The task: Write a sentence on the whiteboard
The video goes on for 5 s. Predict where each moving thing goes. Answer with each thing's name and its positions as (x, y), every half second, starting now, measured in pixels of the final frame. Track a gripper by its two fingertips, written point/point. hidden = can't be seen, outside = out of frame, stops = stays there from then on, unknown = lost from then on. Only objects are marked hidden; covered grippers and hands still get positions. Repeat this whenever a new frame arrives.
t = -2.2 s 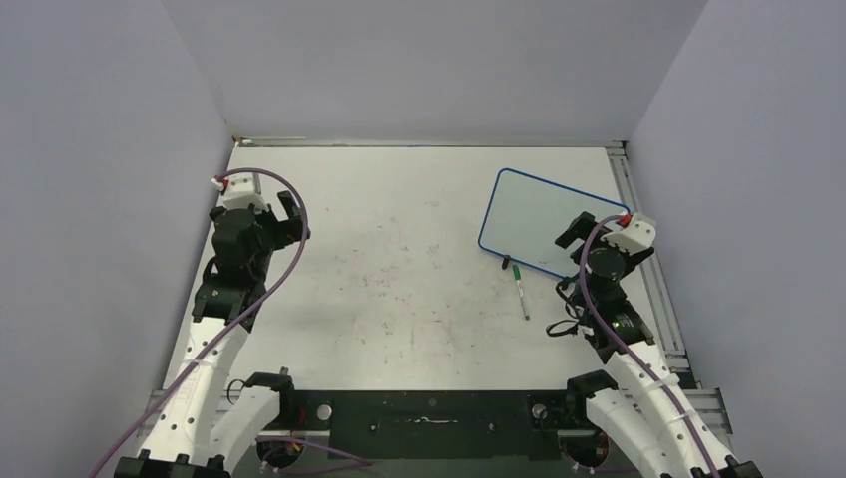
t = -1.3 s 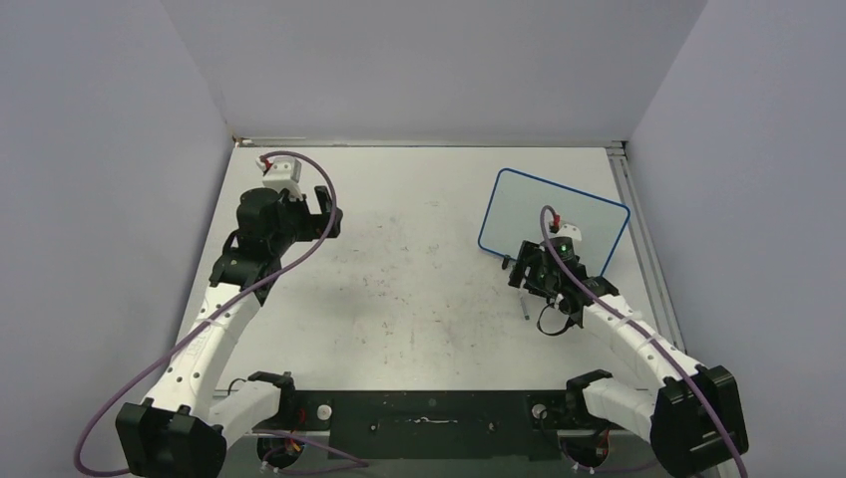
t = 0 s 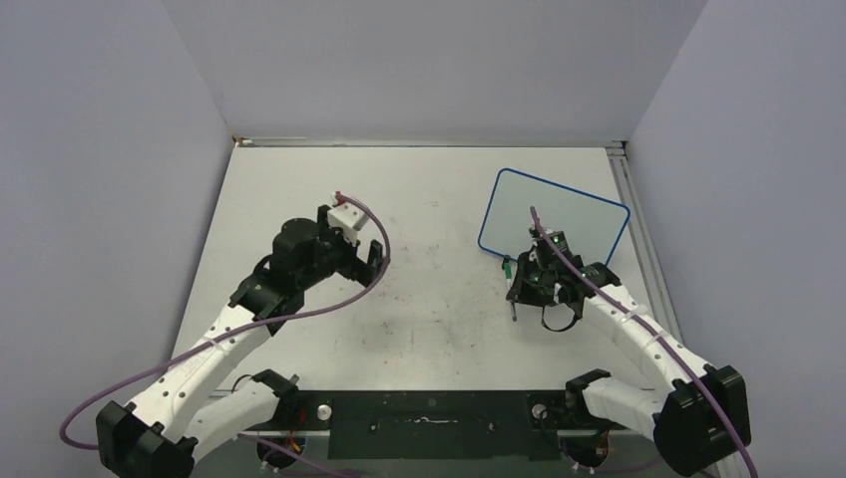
white marker pen: (512, 294) (476, 324) (453, 343) (453, 343) hidden hidden hidden hidden hidden (486, 271) (500, 255)
robot's left gripper: (356, 234)/(389, 258) (419, 292)/(428, 338) (428, 317)/(430, 361) (425, 339)/(425, 344) (423, 324)/(424, 330) (423, 329)/(424, 334) (421, 329)/(422, 334) (421, 330)/(422, 335) (420, 310)/(422, 315) (406, 291)/(408, 295) (392, 275)/(397, 276)
robot's right gripper: (509, 298)/(513, 299) (451, 334)/(453, 332) (443, 339)/(445, 338) (445, 340)/(447, 339) (432, 340)/(444, 330) (425, 326)/(432, 321) (425, 325)/(429, 323) (427, 326)/(429, 325) (454, 294)/(455, 293) (491, 265)/(495, 264) (522, 246)/(526, 246)

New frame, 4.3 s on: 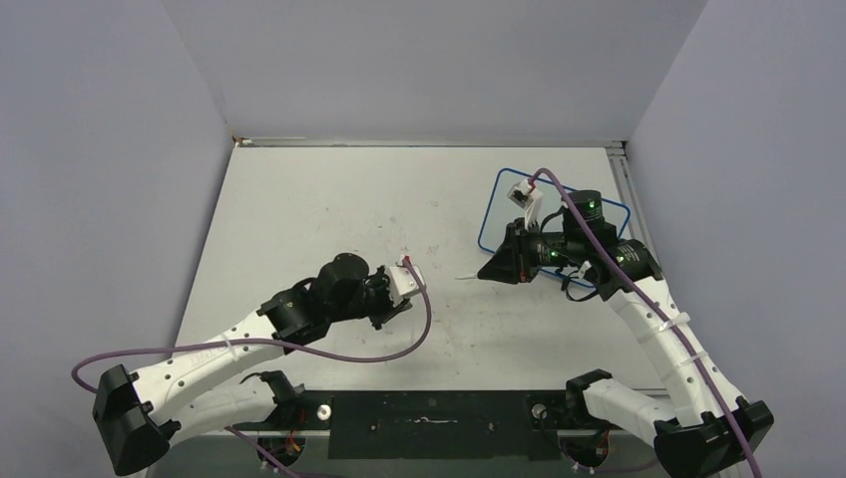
white marker pen: (481, 276) (495, 260) (509, 244) (521, 230) (519, 224) (518, 220) (517, 217) (518, 217) (518, 217) (518, 217) (515, 224)
robot's left gripper: (409, 298)/(411, 303) (401, 277)/(405, 279) (385, 283)/(392, 284) (379, 273)/(406, 277) (405, 249)/(431, 253) (323, 205)/(355, 205) stops
robot's right gripper: (480, 272)/(482, 271) (517, 250)/(522, 250) (522, 231)/(526, 231) (517, 222)/(521, 222) (514, 216)/(518, 216) (515, 210)/(520, 210) (514, 207)/(518, 207) (515, 204)/(520, 205) (516, 205)/(521, 205) (516, 206)/(521, 207) (512, 217)/(516, 217)

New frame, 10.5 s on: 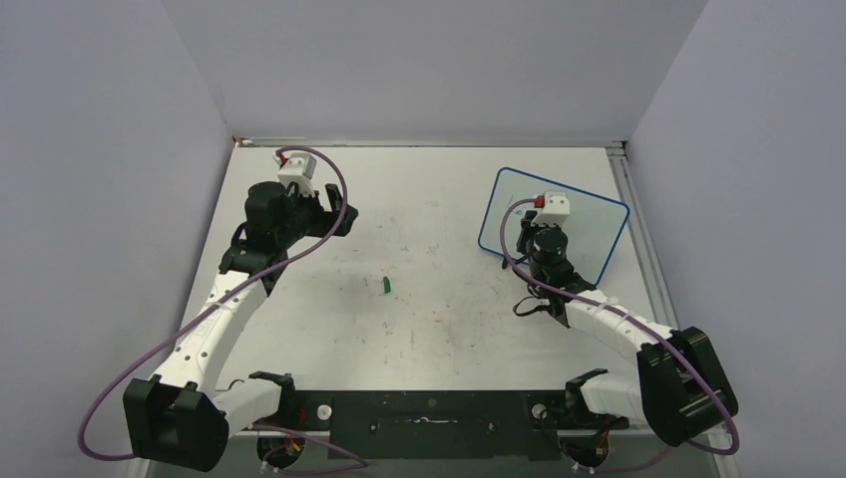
white marker pen: (526, 230) (531, 237) (531, 236) (531, 232) (534, 232) (537, 232) (541, 233) stops
robot's right gripper: (528, 220)/(532, 220) (530, 228)/(534, 228) (531, 228)/(535, 228) (532, 222)/(536, 222) (544, 224)/(549, 225) stops

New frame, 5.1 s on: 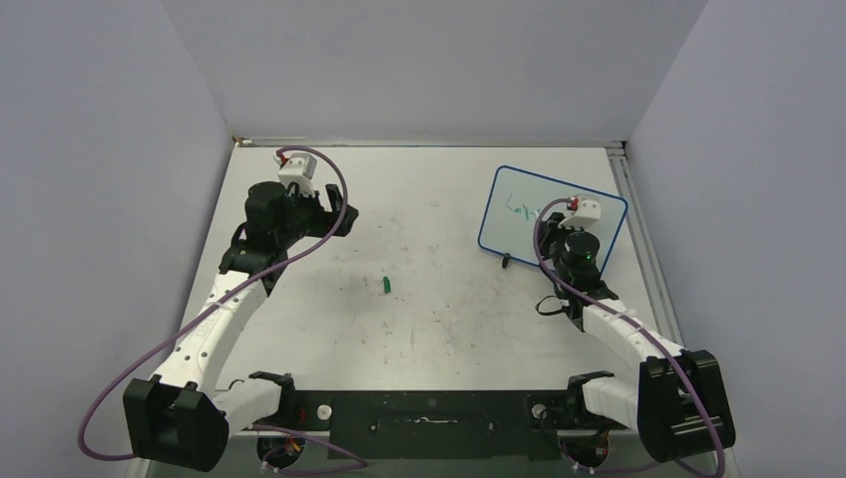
white marker pen: (545, 230) (542, 228) (541, 230) (541, 233) (543, 236) (545, 238) (548, 236) (564, 209) (580, 187) stops
robot's left gripper: (324, 207)/(356, 210) (324, 207)/(356, 210) (324, 207)/(356, 210) (324, 207)/(356, 210) (324, 207)/(356, 210) (324, 207)/(356, 210) (324, 207)/(356, 210) (380, 219)/(408, 226) (471, 241)/(495, 247) (496, 254)/(513, 260) (504, 259)/(512, 263)
robot's right gripper: (541, 222)/(545, 222) (538, 222)/(543, 222) (538, 223)/(542, 224) (538, 227)/(543, 228) (540, 231)/(544, 231) (543, 232)/(547, 232) (545, 232)/(550, 233) (557, 203)/(562, 203) (577, 181)/(582, 182) stops

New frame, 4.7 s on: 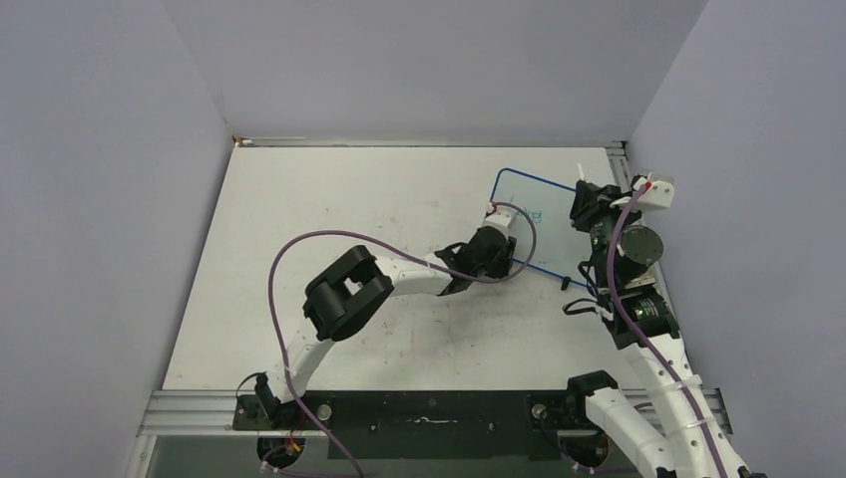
blue-framed whiteboard: (551, 226) (536, 229) (509, 235) (485, 241) (461, 248) (453, 250) stops
white marker pen: (586, 186) (585, 188) (581, 190) (573, 194) (565, 198) (532, 214) (500, 232) (482, 240) (482, 240) (482, 239) (481, 247)
robot's left gripper: (497, 258)/(511, 263) (502, 260)/(506, 261) (445, 274)/(450, 275) (423, 294)/(427, 294) (411, 300)/(447, 300) (382, 254)/(418, 262) (361, 206)/(384, 215) (384, 216)/(392, 222) stops
robot's right gripper: (583, 182)/(588, 183) (582, 184)/(587, 185) (578, 185)/(583, 186) (574, 187)/(579, 188) (566, 194)/(570, 194) (527, 210)/(532, 209) (495, 229)/(498, 228) (477, 238)/(480, 236) (476, 236)/(480, 234) (478, 234)/(481, 233) (476, 241)/(479, 239)

